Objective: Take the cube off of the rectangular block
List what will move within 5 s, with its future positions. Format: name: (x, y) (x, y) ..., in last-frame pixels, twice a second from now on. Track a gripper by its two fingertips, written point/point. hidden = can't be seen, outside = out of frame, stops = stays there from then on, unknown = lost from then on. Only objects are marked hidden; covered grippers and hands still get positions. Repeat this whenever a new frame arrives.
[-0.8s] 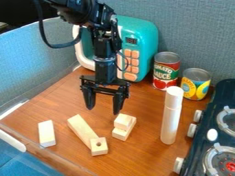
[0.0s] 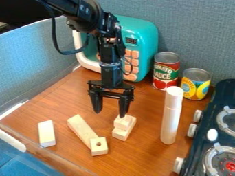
small wooden cube: (123, 122) (123, 122) (123, 122) (123, 122) (122, 122) (111, 113) (95, 111) (88, 117) (85, 116) (89, 114) (93, 113)
long wooden block: (83, 131) (83, 131) (83, 131) (83, 131) (83, 131) (83, 131) (83, 131) (81, 132) (76, 132) stops
black robot gripper: (97, 113)/(122, 117) (104, 110)/(129, 114) (112, 113)/(136, 118) (112, 117)/(135, 123) (113, 119)/(131, 124) (103, 111)/(119, 114) (87, 110)/(104, 112) (79, 117)/(96, 117) (76, 116)/(93, 116) (80, 115)/(97, 115) (84, 115)/(102, 115)

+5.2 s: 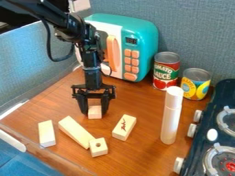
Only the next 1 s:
black robot gripper: (85, 115)/(104, 114) (90, 106)/(110, 108) (94, 98)/(117, 102)

